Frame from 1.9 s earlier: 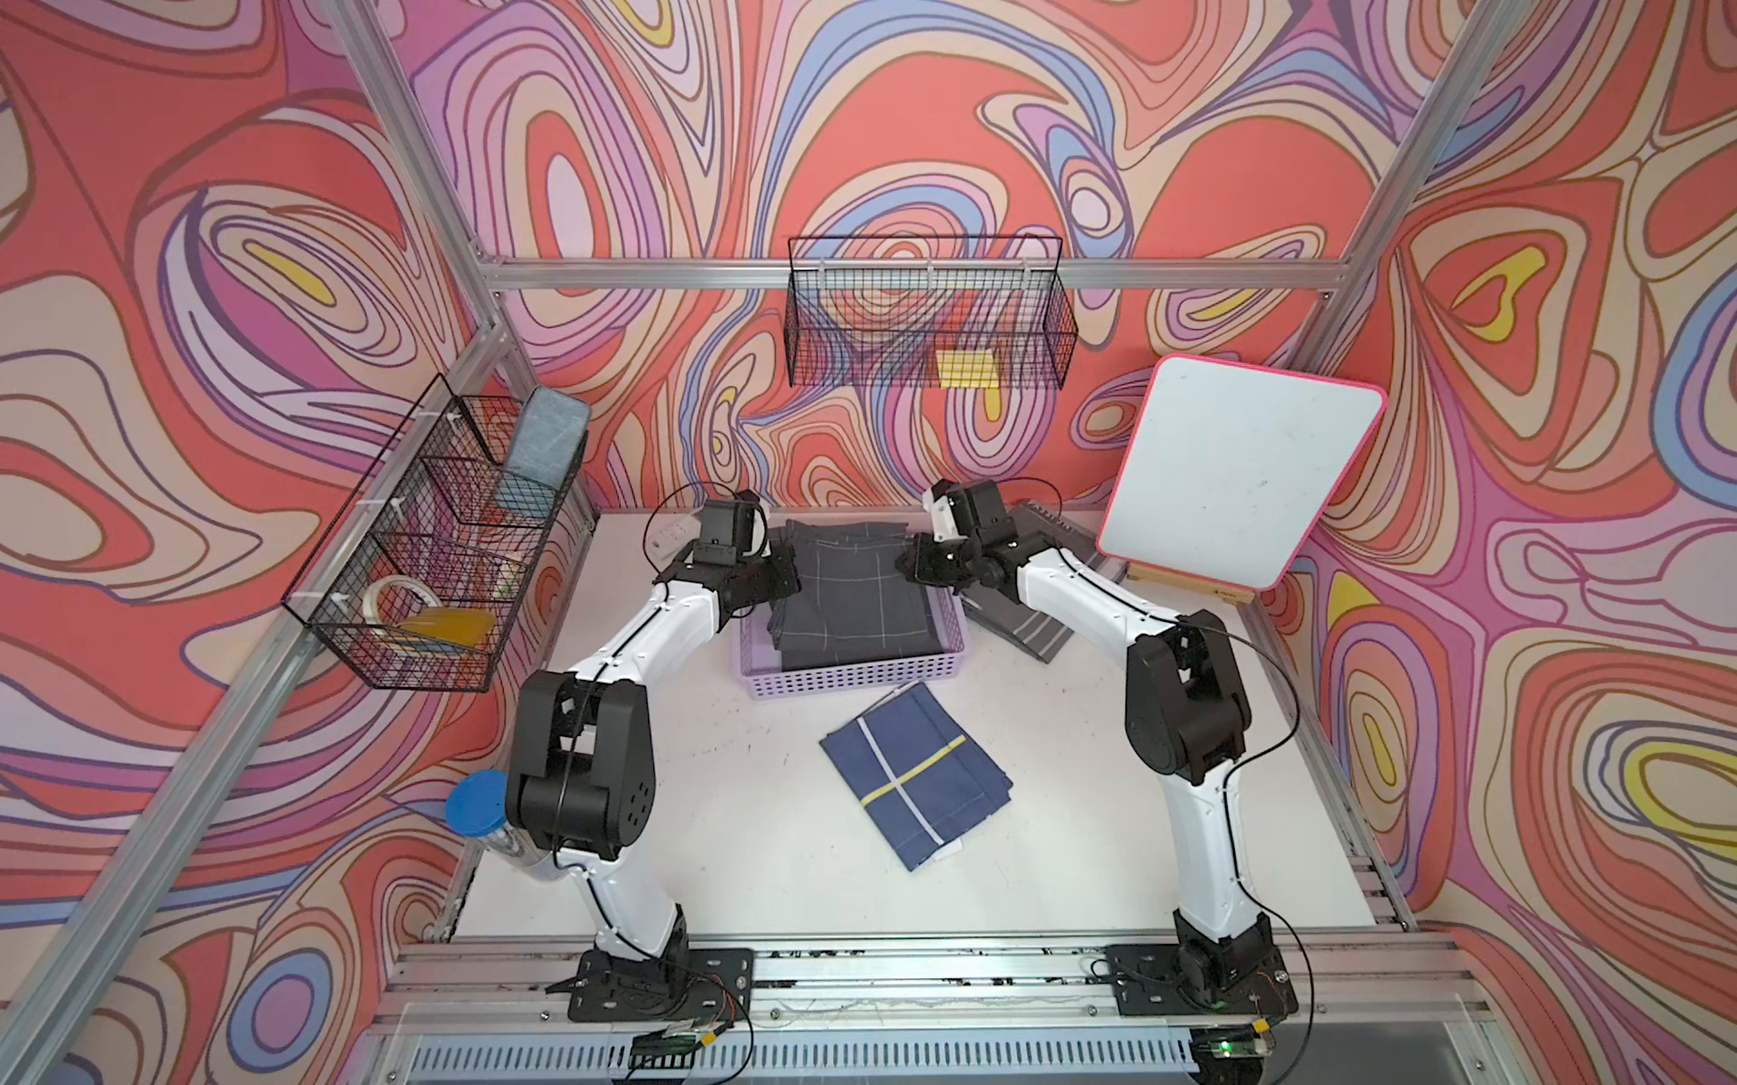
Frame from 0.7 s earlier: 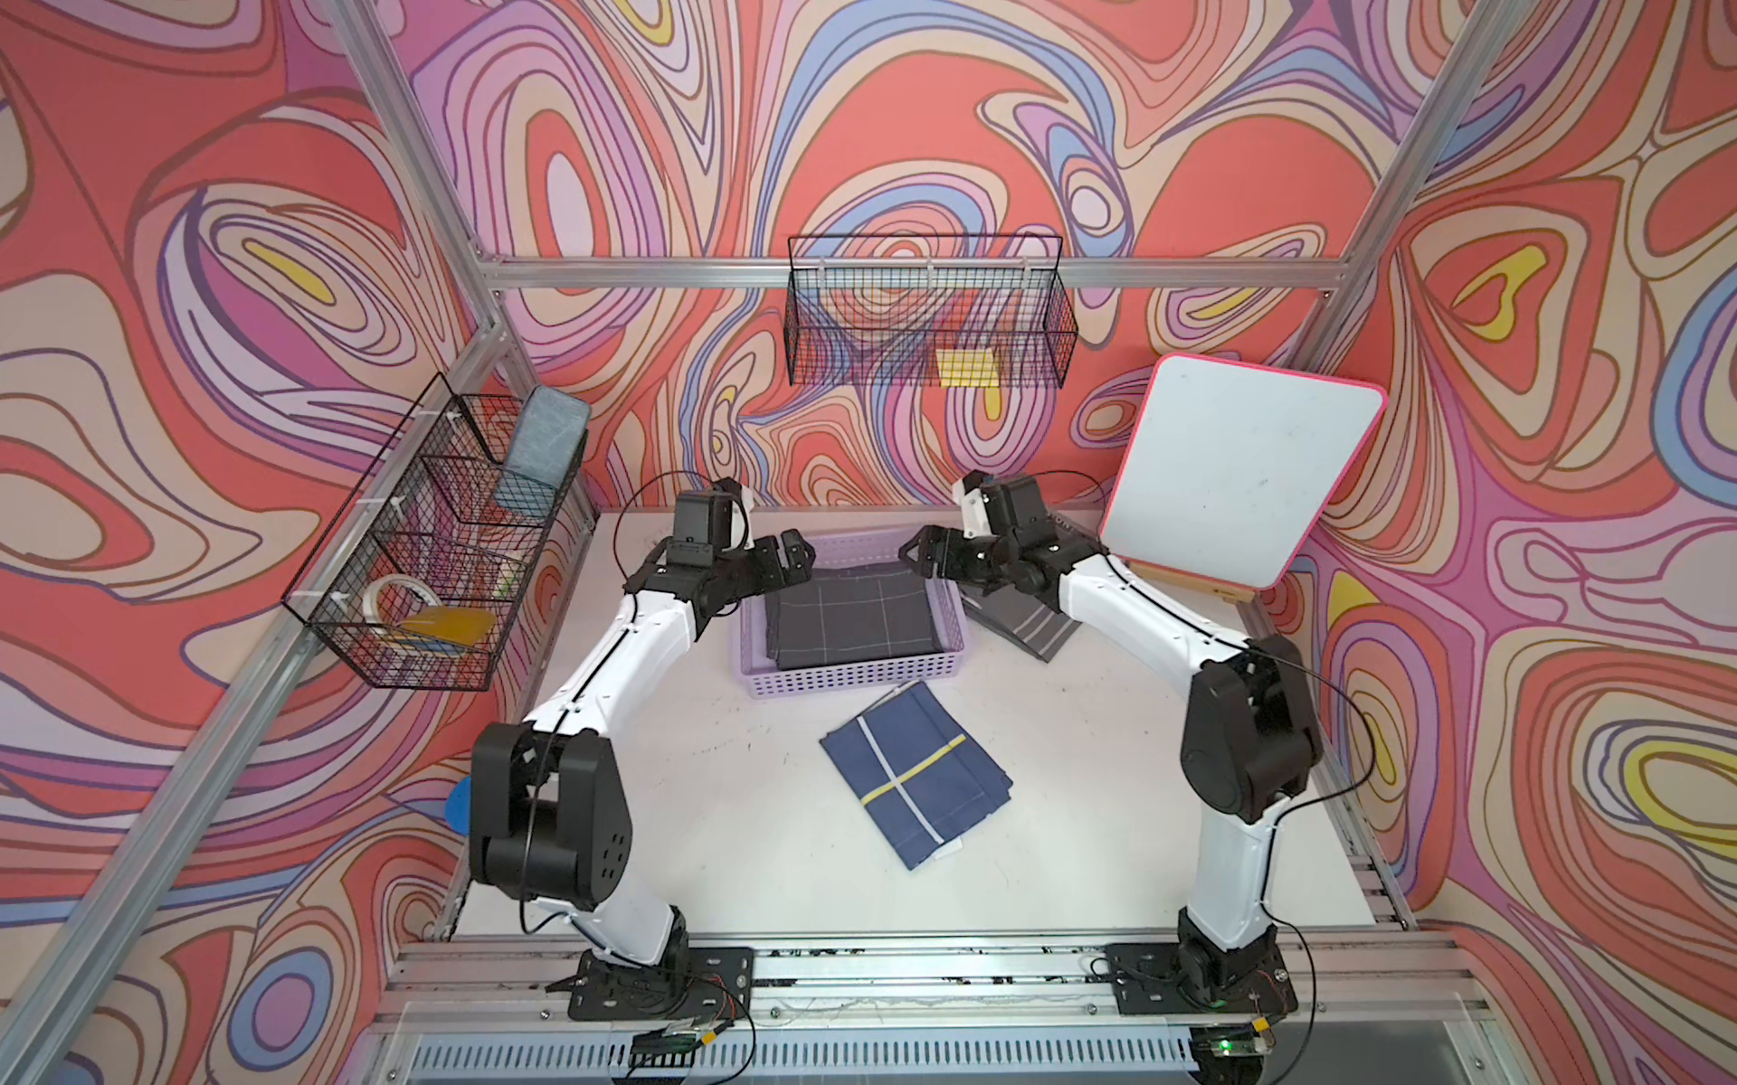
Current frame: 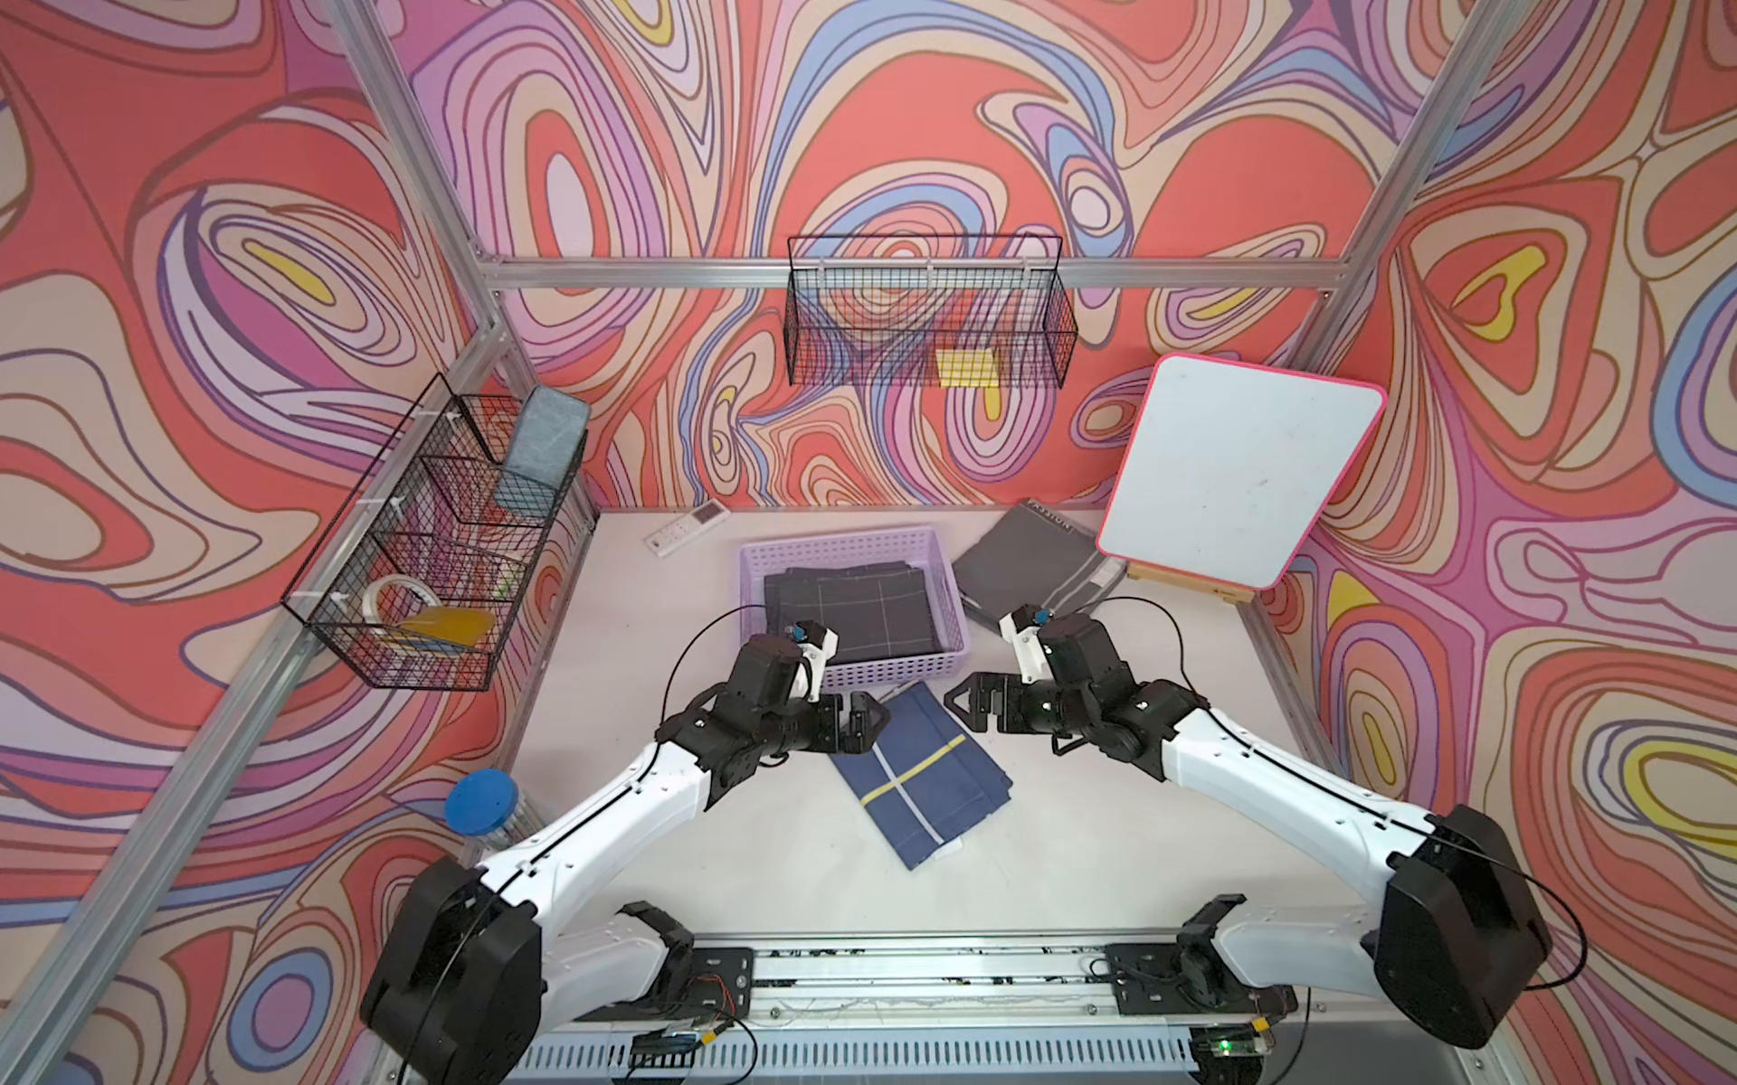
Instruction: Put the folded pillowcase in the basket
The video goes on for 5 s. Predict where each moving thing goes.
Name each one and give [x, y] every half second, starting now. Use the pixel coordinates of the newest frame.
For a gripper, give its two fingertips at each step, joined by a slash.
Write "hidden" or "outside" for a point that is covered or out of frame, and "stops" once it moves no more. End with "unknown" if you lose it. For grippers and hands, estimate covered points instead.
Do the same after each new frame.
navy pillowcase with yellow stripe: [915, 773] [915, 773] [915, 773] [928, 781] [939, 793] [939, 799] [939, 800] [939, 800] [939, 799] [941, 788] [923, 741]
robot's left gripper: [831, 714]/[887, 716] [850, 745]/[907, 752] [842, 750]/[901, 757] [840, 790]/[903, 798] [877, 847]/[942, 862] [859, 804]/[927, 813] [828, 777]/[889, 782] [842, 775]/[892, 781] [863, 769]/[895, 772] [887, 770]/[890, 770] [885, 732]/[888, 733]
robot's right gripper: [949, 700]/[1002, 703] [971, 708]/[1027, 711] [976, 705]/[1033, 708] [980, 701]/[1037, 705] [1003, 707]/[1065, 717] [998, 750]/[1052, 757] [986, 761]/[1028, 763] [987, 764]/[1022, 765] [985, 762]/[1010, 763] [988, 760]/[991, 761] [988, 713]/[990, 713]

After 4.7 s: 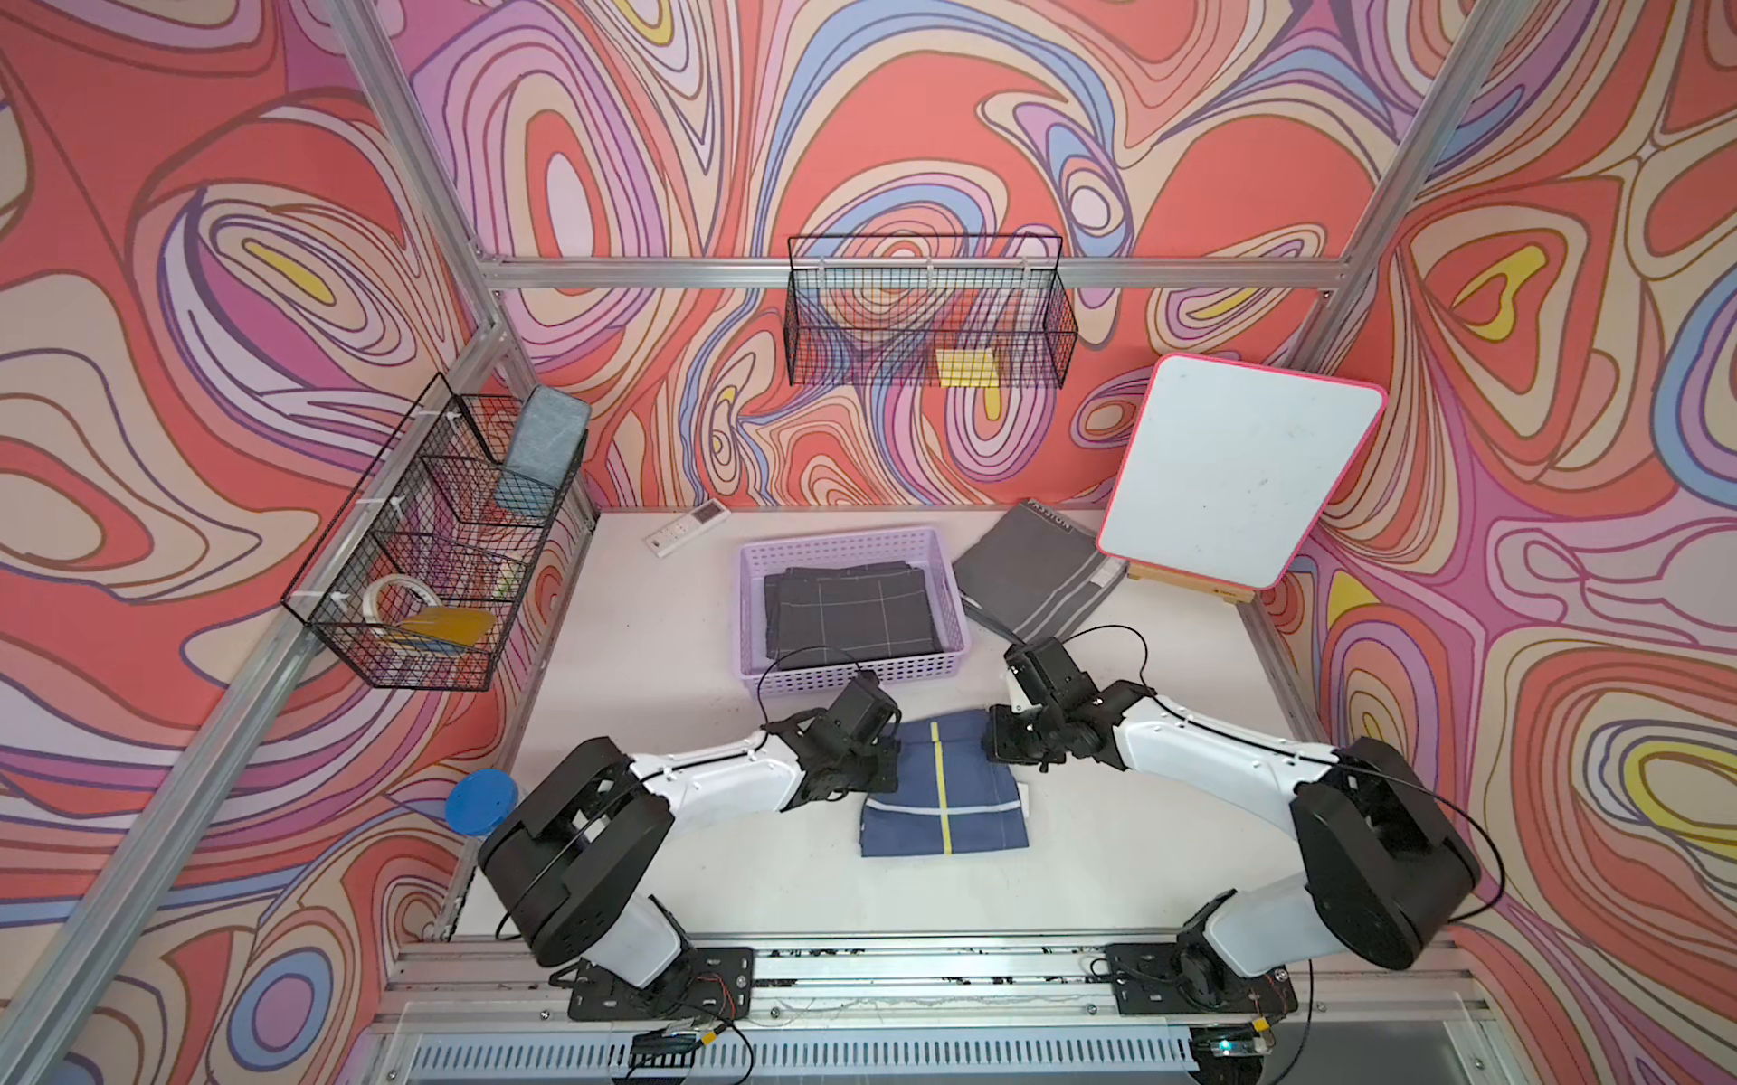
navy pillowcase with yellow stripe: [942, 784] [911, 713] [881, 642] [860, 606] [850, 603] stops
robot's left gripper: [886, 766]/[889, 766] [878, 708]/[881, 708] [826, 619]/[828, 619] [806, 568]/[809, 568] [799, 588]/[802, 588] [785, 593]/[814, 592] [752, 589]/[812, 577] [767, 664]/[824, 649] stops
robot's right gripper: [987, 744]/[989, 745] [986, 690]/[987, 690] [928, 592]/[930, 592] [890, 552]/[892, 552] [886, 567]/[888, 567] [874, 572]/[895, 574] [901, 556]/[936, 560] [1001, 582]/[1040, 592] [1003, 605]/[1044, 617] [998, 616]/[1038, 630] [1001, 638]/[1041, 654]

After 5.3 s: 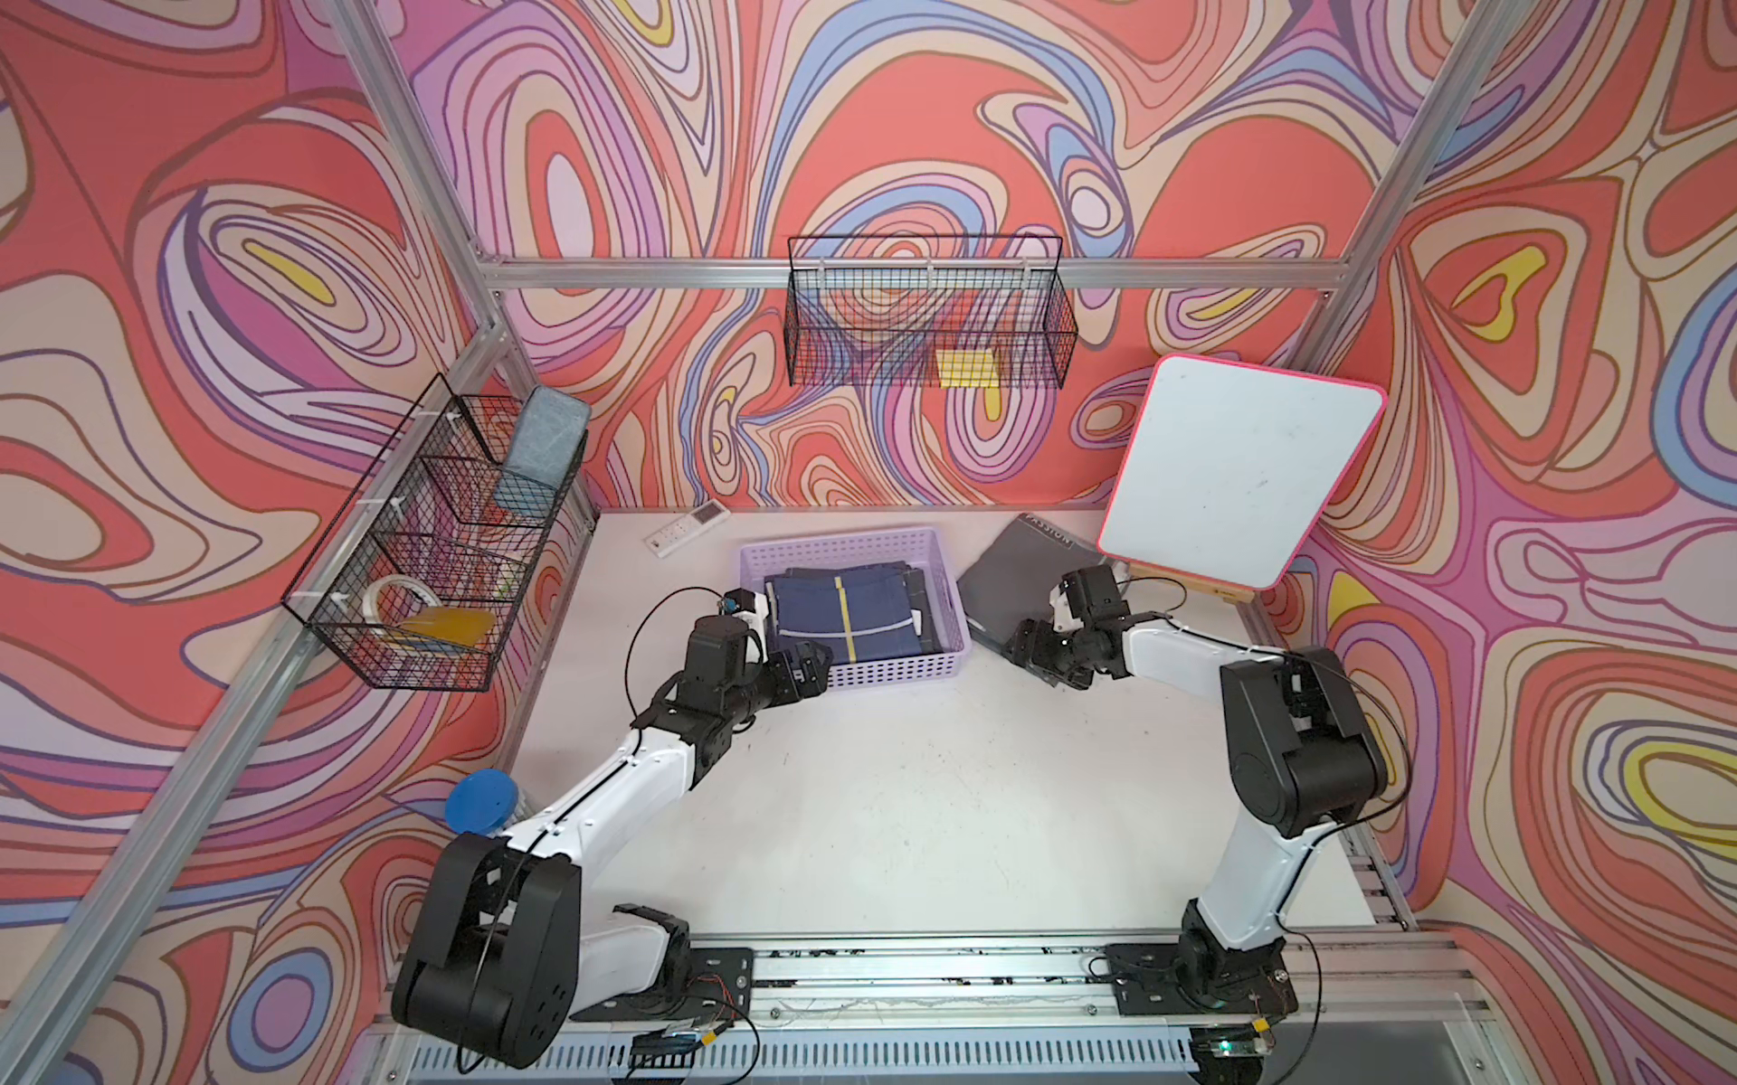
grey striped pillowcase: [1037, 597] [1037, 597] [1037, 597] [1037, 597] [1041, 610] [1048, 650] [1042, 702] [1009, 749] [961, 774] stops
robot's left gripper: [777, 666]/[832, 653] [777, 666]/[832, 653] [777, 666]/[832, 653] [777, 666]/[832, 653] [777, 666]/[832, 653] [777, 668]/[832, 654] [784, 670]/[840, 657] [805, 694]/[862, 684] [797, 706]/[856, 695] [806, 726]/[865, 716] [828, 758]/[881, 752]
robot's right gripper: [1006, 653]/[1046, 669] [1034, 632]/[1067, 644] [1050, 654]/[1077, 665] [1052, 670]/[1068, 676] [1057, 682]/[1059, 683] [1072, 719]/[1073, 719] [1037, 775]/[1038, 776] [973, 823]/[975, 823] [868, 810]/[885, 810] [889, 785]/[937, 782] [1008, 723]/[1059, 730]

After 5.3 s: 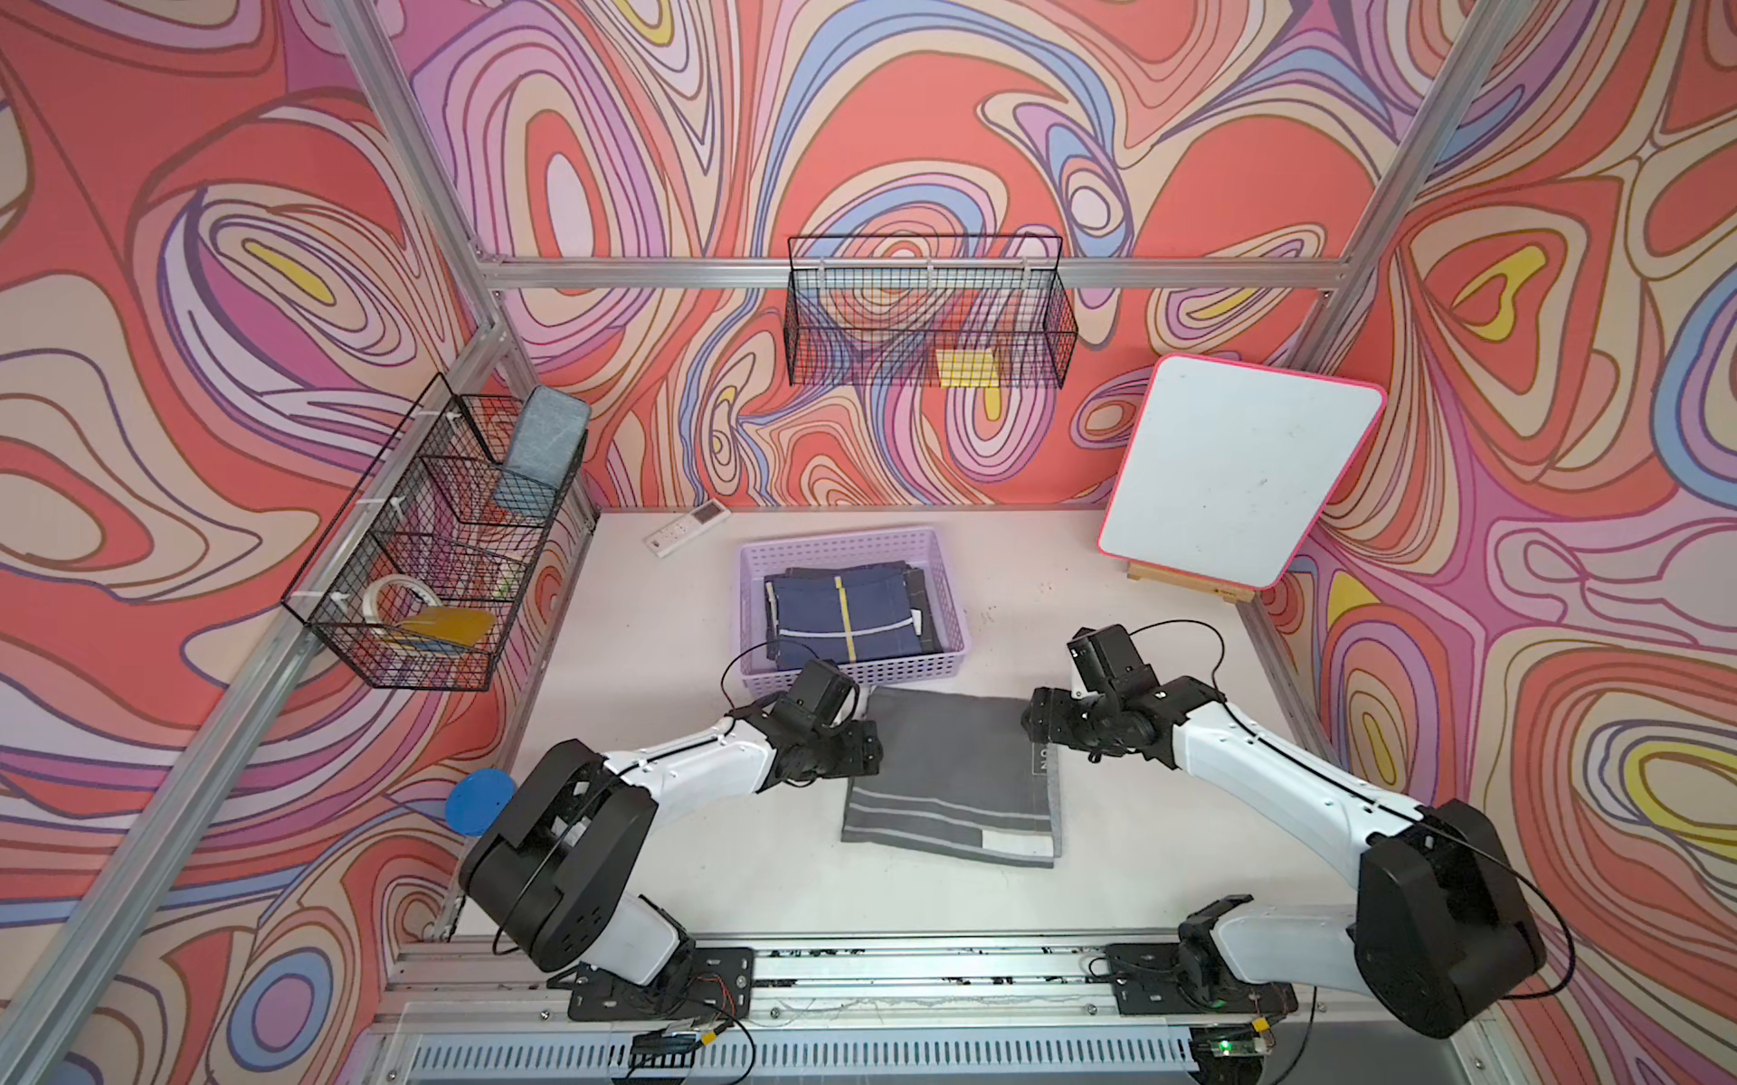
grey striped pillowcase: [953, 776] [954, 776] [955, 776] [961, 770] [972, 755] [976, 709] [941, 632] [886, 587] [854, 582] [851, 586] [848, 597]
robot's left gripper: [834, 759]/[882, 753] [861, 752]/[891, 749] [878, 753]/[886, 752] [883, 751]/[886, 751] [901, 735]/[904, 735] [900, 687]/[903, 687] [864, 620]/[866, 620] [805, 580]/[808, 579] [782, 586]/[784, 585] [776, 587]/[778, 586] [768, 598]/[785, 594]
robot's right gripper: [1027, 721]/[1076, 730] [1027, 720]/[1069, 732] [1026, 728]/[1058, 739] [1031, 740]/[1034, 741] [1052, 717]/[1055, 718] [1071, 668]/[1074, 669] [1027, 583]/[1030, 584] [938, 523]/[941, 524] [917, 529]/[918, 530] [912, 540]/[914, 540] [906, 547]/[915, 551]

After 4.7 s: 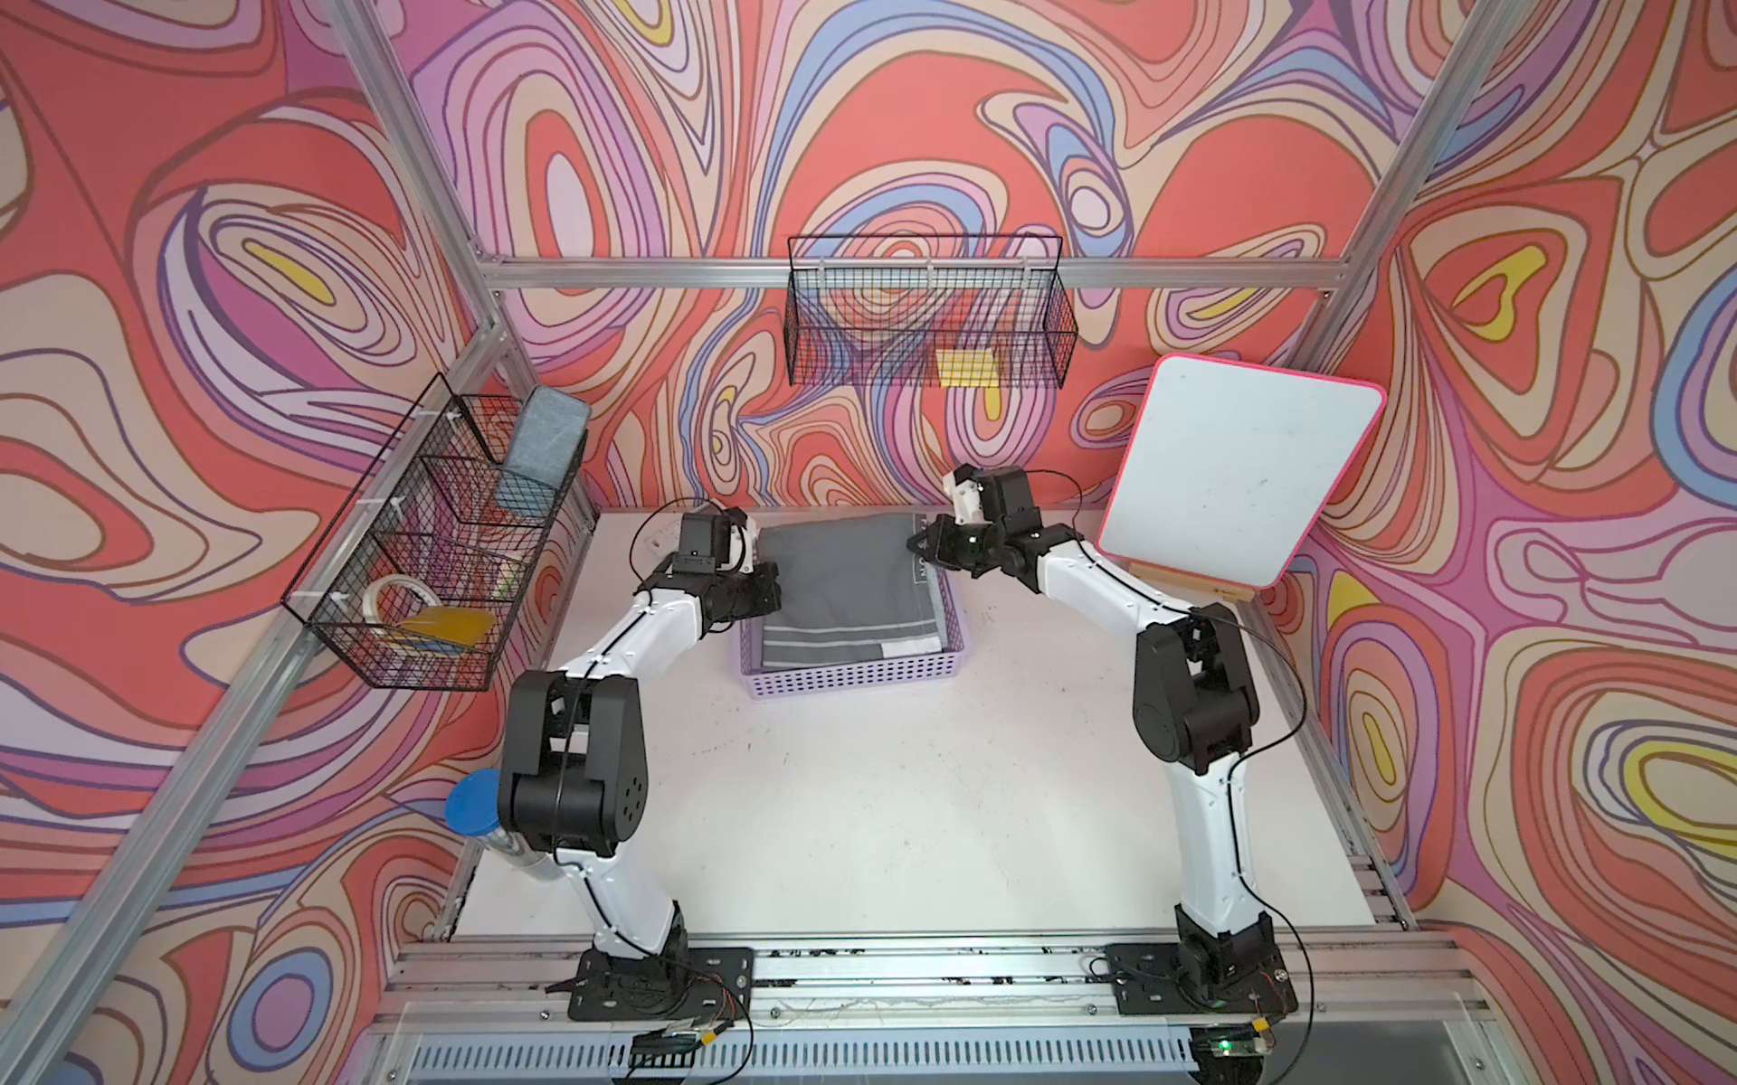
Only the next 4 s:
robot's left gripper: [777, 591]/[779, 591] [747, 601]/[797, 587] [718, 595]/[776, 577] [676, 642]/[743, 631] [669, 659]/[738, 659] [668, 648]/[734, 647] stops
robot's right gripper: [912, 544]/[914, 544] [903, 542]/[926, 550] [936, 531]/[979, 539] [1014, 584]/[1079, 580] [1059, 614]/[1132, 604] [1083, 612]/[1156, 607] [1090, 627]/[1157, 626] stops

